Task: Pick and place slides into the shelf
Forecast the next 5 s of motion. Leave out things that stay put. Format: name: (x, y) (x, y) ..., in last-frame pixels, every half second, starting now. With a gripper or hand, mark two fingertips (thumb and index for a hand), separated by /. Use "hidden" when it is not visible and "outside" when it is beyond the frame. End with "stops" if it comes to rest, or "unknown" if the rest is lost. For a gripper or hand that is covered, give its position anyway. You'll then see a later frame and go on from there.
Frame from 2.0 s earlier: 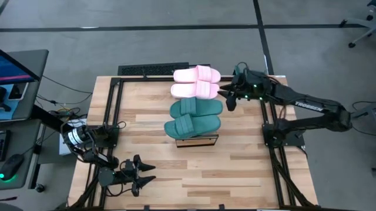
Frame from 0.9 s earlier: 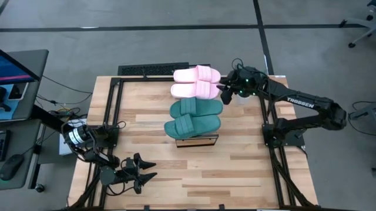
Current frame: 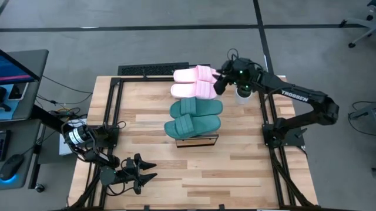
bystander's left hand: outside outside (25, 36)/(28, 40) (49, 28)/(51, 32) (90, 15)/(91, 18) (132, 1)/(130, 5) (130, 1)/(130, 5) outside outside outside outside
robot's left gripper: (157, 165)/(157, 173) (156, 163)/(157, 171) (154, 157)/(156, 165) (154, 156)/(156, 164) (152, 153)/(155, 160) (152, 153)/(154, 159) (146, 147)/(148, 155) (132, 110)/(134, 120) (139, 100)/(140, 109) (166, 80)/(167, 87) (172, 62)/(172, 70)
robot's right gripper: (213, 75)/(216, 71) (223, 68)/(226, 65) (221, 66)/(224, 62) (217, 70)/(220, 68) (214, 75)/(217, 72) (214, 77)/(217, 74) (215, 75)/(217, 71) (235, 63)/(239, 59) (240, 74)/(243, 71) (239, 76)/(242, 73) (241, 74)/(244, 71)

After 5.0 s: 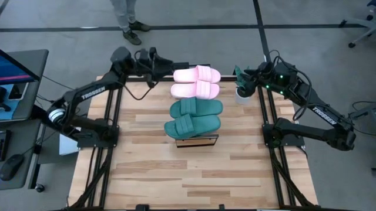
operator's hand: outside (147, 189)/(148, 183) (154, 193)/(157, 186) (164, 200)/(167, 192) (174, 207)/(177, 198) (178, 205)/(179, 195) (177, 200)/(180, 192) (177, 200)/(180, 192) (177, 202)/(180, 194) (176, 202)/(179, 193) (175, 200)/(177, 191)
robot's left gripper: (172, 62)/(172, 70) (175, 48)/(176, 59) (184, 49)/(183, 58) (190, 55)/(188, 63) (196, 59)/(195, 66) (197, 60)/(197, 67) (197, 62)/(198, 68) (196, 61)/(197, 68) (197, 61)/(198, 67) (200, 64)/(200, 70) (195, 59)/(196, 65)

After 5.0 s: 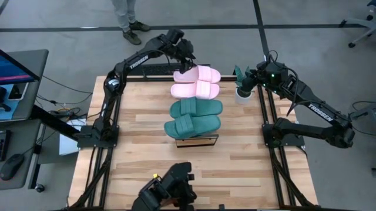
operator's hand: (175, 200)/(177, 191) (176, 202)/(180, 193) (178, 205)/(182, 195) (179, 205)/(183, 194) (180, 205)/(183, 192) (180, 205)/(182, 188) (180, 204)/(180, 185) (180, 204)/(179, 183) (179, 203)/(178, 182) stops
robot's left gripper: (195, 59)/(196, 65) (194, 61)/(195, 67) (196, 63)/(196, 70) (198, 63)/(198, 70) (199, 63)/(199, 70) (199, 65)/(199, 68) stops

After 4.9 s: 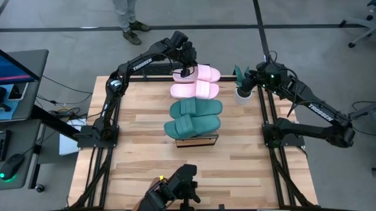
bystander's left hand: outside outside outside outside outside outside outside outside (68, 19)/(68, 25) (64, 28)/(64, 33) (60, 40)/(60, 44)

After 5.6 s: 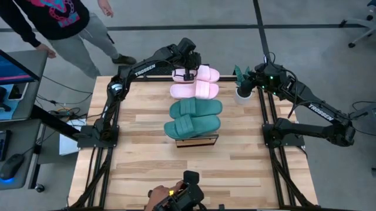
operator's hand: (179, 200)/(184, 181) (178, 197)/(183, 178) (178, 195)/(184, 175) (179, 195)/(184, 175) (179, 196)/(184, 176) (177, 196)/(183, 175) (176, 195)/(180, 174) (173, 193)/(177, 173) outside outside outside
bystander's left hand: (55, 53)/(55, 57) (54, 55)/(54, 60) (52, 56)/(54, 60) (51, 56)/(52, 60) (52, 56)/(52, 61) (51, 57)/(52, 62) (53, 58)/(54, 62) (51, 59)/(52, 63) (51, 60)/(52, 64) (52, 60)/(53, 64) (56, 57)/(56, 61)
bystander's right hand: (105, 14)/(112, 17) (103, 17)/(110, 20) (101, 19)/(108, 22) (101, 20)/(107, 23) (100, 21)/(107, 24) (99, 22)/(106, 24) (100, 21)/(106, 23) (99, 21)/(106, 23) stops
robot's left gripper: (196, 66)/(196, 66) (195, 63)/(195, 63) (196, 61)/(196, 61) (196, 62)/(196, 62) (196, 63)/(196, 63) (195, 64)/(195, 66) (193, 62)/(193, 66) (190, 58)/(190, 63) (184, 48)/(185, 52) (185, 68)/(185, 72) (185, 83)/(184, 86)

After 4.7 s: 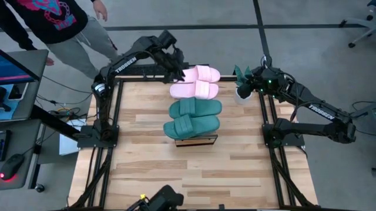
bystander's left hand: (52, 60)/(53, 64) (59, 54)/(58, 58) outside outside outside outside outside outside outside outside (29, 8)/(27, 16)
bystander's right hand: (98, 18)/(105, 21) (98, 18)/(104, 21) (97, 19)/(104, 22) (95, 19)/(101, 22) (91, 17)/(98, 20) (83, 9)/(88, 11) (60, 3)/(64, 5) (57, 3)/(61, 4) (59, 4)/(64, 5) (59, 5)/(65, 7) (56, 5)/(61, 6)
robot's left gripper: (185, 77)/(184, 80) (187, 83)/(186, 86) (188, 85)/(187, 86) (186, 84)/(186, 84) (187, 82)/(187, 82) (182, 71)/(182, 71) (172, 75)/(172, 75) (170, 83)/(170, 83) (169, 81)/(169, 81) (171, 79)/(171, 79) (173, 81)/(173, 81)

